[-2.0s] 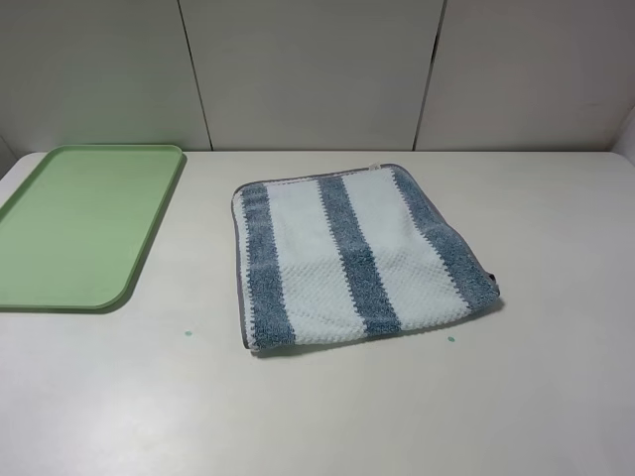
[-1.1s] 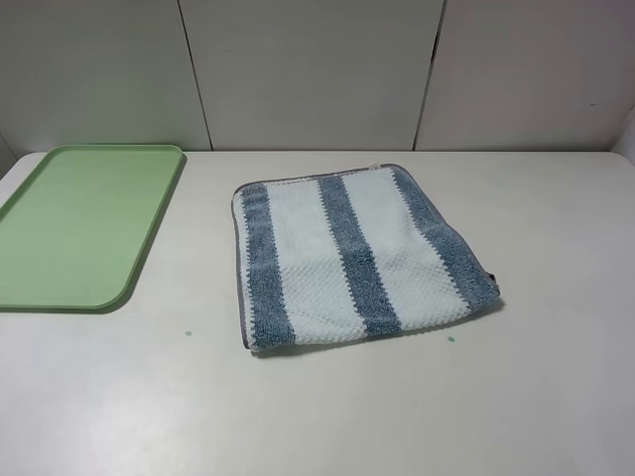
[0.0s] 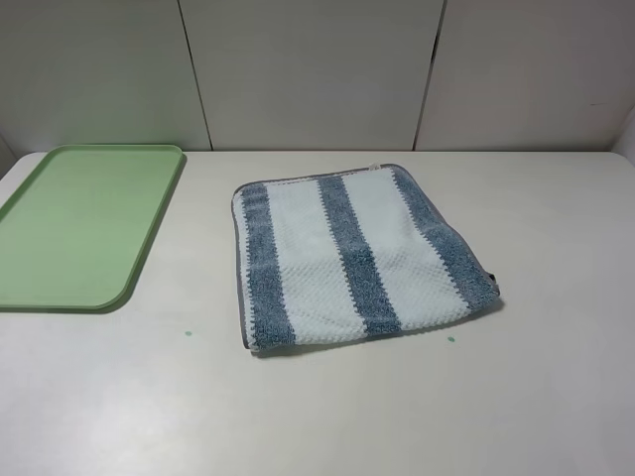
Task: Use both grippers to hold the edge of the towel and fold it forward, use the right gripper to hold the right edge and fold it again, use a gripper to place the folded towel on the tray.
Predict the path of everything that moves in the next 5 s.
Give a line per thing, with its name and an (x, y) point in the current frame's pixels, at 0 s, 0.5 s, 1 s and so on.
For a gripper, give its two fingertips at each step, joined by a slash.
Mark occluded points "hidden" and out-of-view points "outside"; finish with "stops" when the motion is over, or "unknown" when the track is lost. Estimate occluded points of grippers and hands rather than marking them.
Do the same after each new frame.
left gripper: outside outside outside outside outside (50, 355)/(37, 249) (125, 336)/(127, 238) (178, 332)/(190, 244) (206, 345)/(225, 259) (209, 342)/(226, 256) (211, 340)/(227, 255)
right gripper: outside outside outside outside outside (514, 316)/(559, 212) (502, 333)/(524, 237) (481, 339)/(479, 256) (470, 337)/(458, 267) (478, 320)/(468, 258) (481, 323)/(470, 263)

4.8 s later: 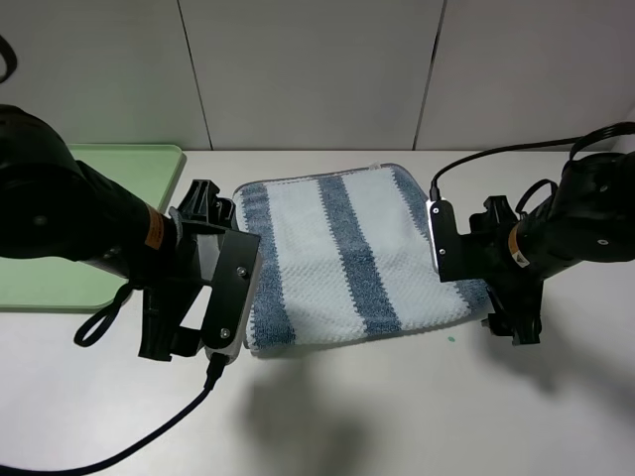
left gripper: (210, 340)/(227, 255) (211, 339)/(228, 254) (212, 338)/(228, 253) (213, 337)/(229, 252) (213, 336)/(229, 252) (223, 335)/(234, 252) (247, 355)/(259, 283) (265, 363)/(279, 291) (276, 360)/(288, 291) (283, 363)/(292, 297) (283, 363)/(292, 297)
right gripper: (481, 322)/(471, 262) (480, 324)/(466, 266) (477, 316)/(465, 275) (472, 304)/(468, 289) stops

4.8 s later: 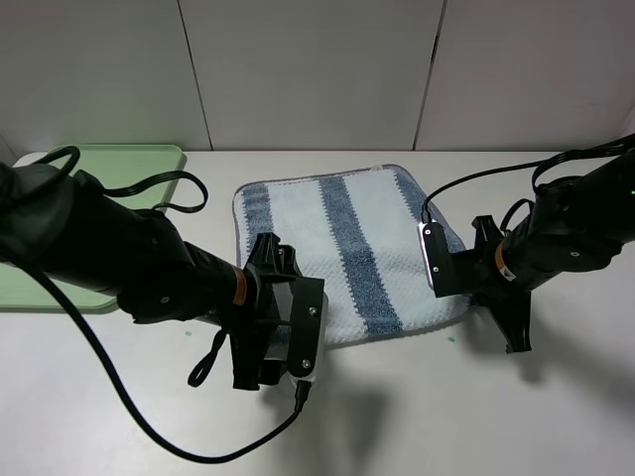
blue and white striped towel: (352, 258) (352, 258) (352, 258) (352, 258) (351, 257) (349, 256) (347, 251) (345, 244) (347, 230) (348, 226) (352, 222)
left gripper: (284, 362)/(292, 297) (282, 364)/(294, 298) (273, 352)/(281, 295) (269, 346)/(275, 295) (265, 337)/(269, 310) (260, 327)/(262, 318) (255, 317)/(257, 308) (249, 303)/(251, 295) (247, 264)/(249, 256) (241, 230)/(243, 222) (237, 214)/(239, 207)
right gripper: (470, 301)/(468, 294) (470, 301)/(468, 294) (470, 301)/(468, 294) (470, 301)/(468, 294) (470, 301)/(468, 294) (470, 298)/(468, 290) (468, 287)/(467, 279) (469, 270)/(469, 262) (485, 233)/(486, 225) (496, 209)/(498, 201) (504, 190)/(506, 182)

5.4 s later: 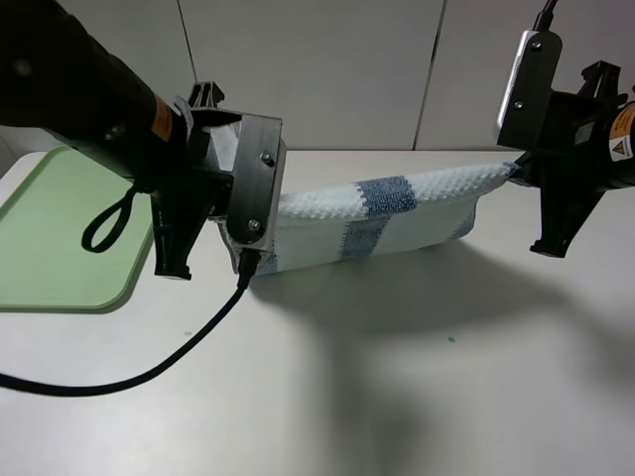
blue and white striped towel: (355, 218) (346, 236) (338, 237) (335, 243) (337, 240) (338, 228) (341, 225) (345, 227) (345, 222) (342, 236) (341, 238)
left gripper: (233, 202)/(235, 194) (243, 208)/(244, 200) (241, 211)/(242, 203) (242, 221)/(243, 213) (243, 221)/(244, 213) (238, 210)/(239, 202) (242, 214)/(236, 202) (249, 226)/(236, 208) (253, 227)/(236, 207) (252, 227)/(235, 207) (247, 220)/(229, 203)
right gripper: (510, 176)/(512, 168) (487, 203)/(489, 195) (463, 200)/(465, 192) (445, 204)/(446, 197) (432, 187)/(433, 180) (433, 167)/(435, 160) (437, 162)/(439, 155) (437, 161)/(439, 154) (427, 145)/(429, 138) (405, 189)/(409, 179) (399, 193)/(413, 181)

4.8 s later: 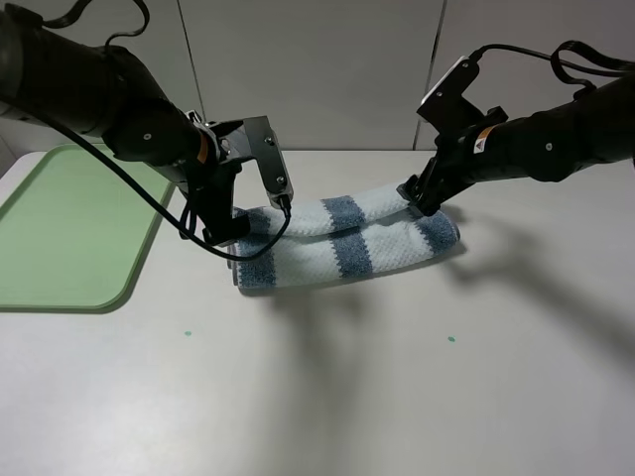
left gripper: (249, 228)/(233, 208) (241, 196)/(218, 184) (234, 172)/(208, 162) outside outside outside outside outside outside outside outside
right gripper: (398, 189)/(411, 180) (405, 196)/(418, 180) (415, 194)/(425, 177) (421, 191)/(430, 174) (427, 188)/(434, 170) (424, 190)/(432, 172) (415, 196)/(426, 178) (407, 201)/(421, 184) (392, 216)/(403, 192) (354, 227)/(364, 200) (325, 237)/(333, 206)

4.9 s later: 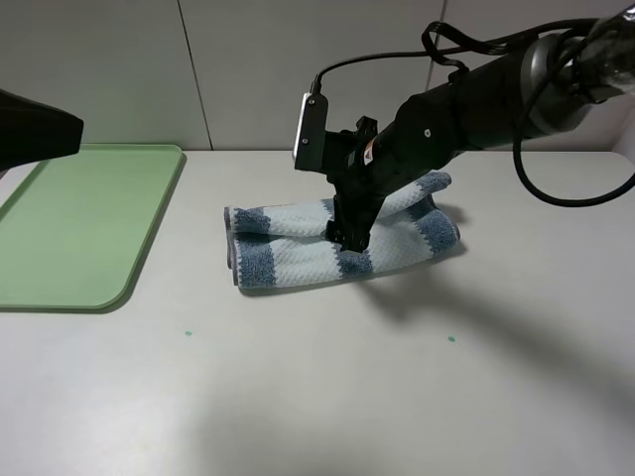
right gripper: (325, 235)/(334, 205) (322, 242)/(330, 209) (323, 234)/(329, 211) (331, 229)/(333, 216) (331, 229)/(332, 220) (327, 231)/(328, 223) (325, 221)/(326, 214) (316, 199)/(317, 192) (311, 186)/(312, 179) (305, 188)/(311, 169) (301, 191)/(312, 164)

